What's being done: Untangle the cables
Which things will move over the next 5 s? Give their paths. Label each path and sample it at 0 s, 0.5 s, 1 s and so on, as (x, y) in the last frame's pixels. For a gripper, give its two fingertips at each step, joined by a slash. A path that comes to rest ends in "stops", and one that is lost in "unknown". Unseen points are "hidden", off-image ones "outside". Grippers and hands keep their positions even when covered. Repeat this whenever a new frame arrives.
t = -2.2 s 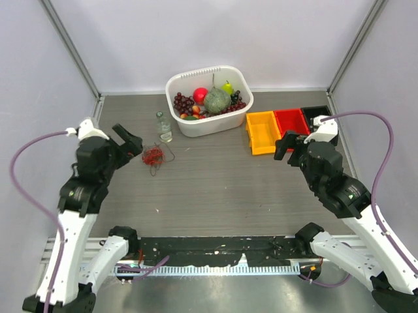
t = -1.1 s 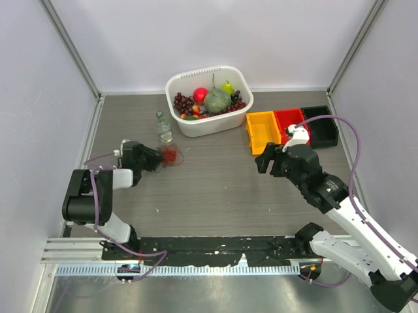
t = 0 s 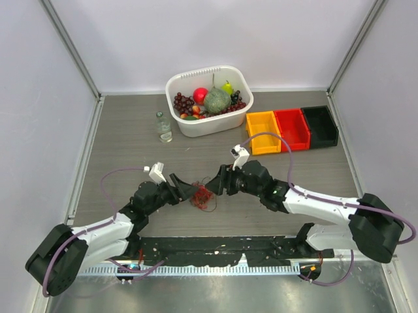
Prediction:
brown cable: (205, 196) (206, 196) (206, 189) (209, 172) (227, 152) (266, 144) (340, 166) (312, 172) (258, 173) (257, 154) (245, 165)
long red cable: (202, 196) (202, 197) (206, 195) (209, 192) (208, 191) (207, 190) (204, 188) (202, 187) stops
red and black cable tangle: (202, 196) (202, 197) (206, 195) (209, 192) (208, 192) (207, 190) (204, 189) (203, 187) stops
robot's left gripper: (189, 190)/(197, 187) (192, 193)/(201, 189) (196, 191)/(204, 187) (199, 188)/(207, 185) (198, 189)/(206, 185) (196, 188)/(205, 184) (193, 187)/(201, 183) (179, 188)/(186, 182) (178, 187)/(187, 180) (187, 178)/(195, 176) (188, 180)/(197, 178)
robot's right gripper: (206, 186)/(216, 184) (198, 191)/(206, 191) (200, 187)/(200, 187) (204, 159)/(204, 158) (237, 127)/(237, 127) (298, 108)/(298, 108) outside (288, 112)/(288, 112) (259, 114)/(260, 114) (259, 127)/(259, 127) (252, 162)/(252, 162)

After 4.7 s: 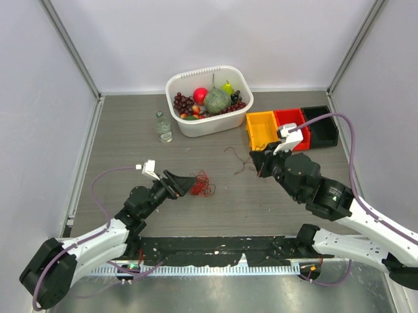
brown cable: (247, 160) (244, 168) (243, 174) (244, 175) (245, 175) (245, 175) (247, 177) (248, 178) (250, 177) (250, 177) (250, 173)
robot's left gripper: (187, 179)/(196, 177) (188, 181)/(198, 179) (190, 182)/(199, 181) (210, 169)/(227, 172) (214, 167)/(233, 172) (211, 161)/(230, 166) (233, 180)/(235, 180) (237, 182)/(242, 183) (226, 179)/(239, 182) (224, 174)/(236, 178) (227, 177)/(239, 181)
robot's right gripper: (252, 152)/(252, 151) (243, 163)/(243, 163) (244, 173)/(253, 173) (254, 172)/(272, 177) (258, 167)/(274, 173) (252, 173)/(268, 178) (249, 175)/(256, 179) (244, 179)/(247, 181) (262, 174)/(280, 181) (258, 175)/(274, 183) (241, 174)/(256, 179)

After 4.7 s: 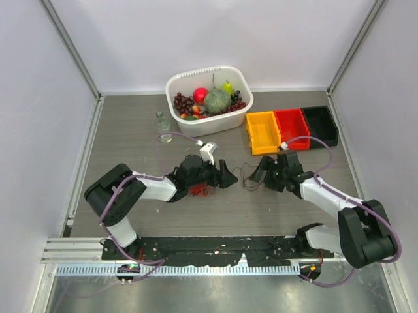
brown cable: (249, 177) (251, 170) (252, 164) (256, 148) (263, 125) (263, 133) (264, 134) stops
robot's left gripper: (225, 175)/(238, 179) (228, 178)/(240, 181) (224, 176)/(236, 180) (217, 172)/(229, 176) (217, 171)/(229, 175) (216, 169)/(229, 174) (214, 170)/(228, 175) stops
robot's right gripper: (250, 178)/(265, 185) (235, 175)/(247, 177) (254, 175)/(255, 175) (280, 140)/(280, 140) (291, 116)/(291, 117) (275, 124)/(276, 124) (261, 132)/(261, 132) (260, 132)/(271, 135) (264, 140)/(270, 141) (261, 148)/(263, 148) (259, 147)/(263, 147)

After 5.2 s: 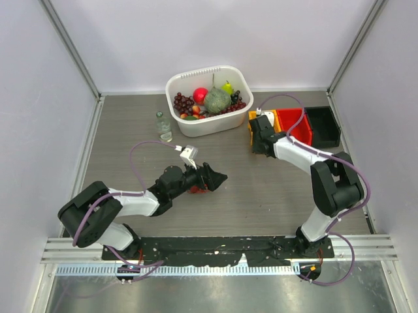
long red cable: (197, 186) (197, 186) (197, 186) (198, 186) (199, 183) (198, 183) (206, 186) (198, 136) (210, 178) stops
red and black cable tangle: (197, 186) (197, 186) (197, 186) (198, 186) (199, 183) (199, 183) (207, 187) (198, 136) (210, 178) stops
robot's left gripper: (213, 170)/(227, 175) (213, 170)/(227, 175) (213, 170)/(227, 175) (200, 164)/(215, 170) (182, 177)/(199, 175) (185, 179)/(200, 175) (196, 178)/(210, 175) (197, 182)/(208, 181) (193, 179)/(204, 183) (200, 174)/(212, 178) (199, 177)/(210, 182)
robot's right gripper: (258, 149)/(262, 149) (258, 151)/(262, 151) (260, 142)/(263, 142) (254, 138)/(265, 139) (204, 178)/(214, 174) (205, 191)/(213, 187) (207, 183)/(207, 183) (206, 130)/(206, 130) (213, 167)/(213, 167) (209, 173)/(209, 173) (208, 170)/(208, 170)

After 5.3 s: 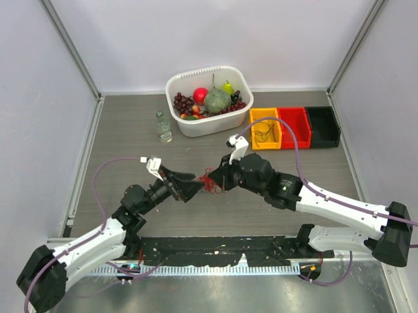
long red cable: (210, 182) (213, 184) (209, 173) (236, 166) (284, 163) (246, 185) (221, 175) (221, 174) (222, 167) (230, 149) (242, 147)
red and black cable tangle: (209, 183) (212, 185) (208, 175) (238, 178) (292, 194) (257, 203) (217, 185) (217, 180) (216, 167) (215, 164) (209, 168)
robot's left gripper: (194, 175)/(204, 182) (198, 179)/(210, 183) (205, 176)/(218, 175) (196, 168)/(209, 162) (190, 177)/(203, 170) (204, 167)/(213, 171) (209, 162)/(220, 170) (217, 166)/(222, 169) (219, 154)/(221, 154) (213, 151)/(214, 151) (199, 160)/(207, 159)
robot's right gripper: (210, 175)/(210, 175) (207, 177)/(208, 177) (204, 174)/(204, 174) (220, 142)/(220, 142) (279, 121)/(279, 121) (232, 153)/(233, 153) (221, 153)/(221, 153) (216, 151)/(216, 151) (210, 144)/(210, 144) (235, 122)/(235, 122) (282, 122)/(282, 121)

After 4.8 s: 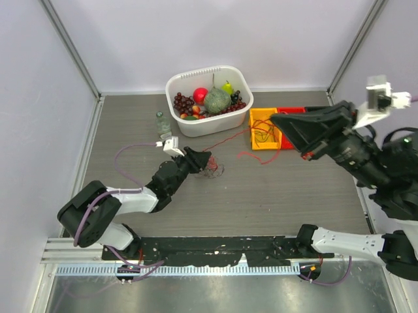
long red cable: (245, 143) (235, 158) (225, 174) (215, 189) (215, 190) (215, 190) (226, 189) (240, 187) (248, 190) (244, 182) (255, 160)
red and black cable tangle: (210, 167) (207, 171) (203, 176) (200, 180) (200, 180) (200, 182) (203, 182) (205, 181) stops
robot's left gripper: (203, 152)/(209, 151) (194, 165)/(202, 164) (194, 165)/(198, 165) (195, 166)/(199, 166) (196, 166)/(200, 167) (196, 166)/(201, 167) (204, 156)/(210, 156) (202, 158)/(206, 158) (196, 164)/(201, 164) (191, 166)/(198, 166) (188, 166)/(202, 166)
robot's right gripper: (272, 115)/(272, 114) (258, 154)/(258, 154) (250, 188)/(258, 187) (223, 186)/(240, 179) (204, 176)/(214, 171) (204, 172)/(204, 172) (206, 164)/(206, 163) (218, 146)/(218, 145) (271, 122)/(271, 122) (250, 141)/(251, 141) (257, 139)/(257, 138)

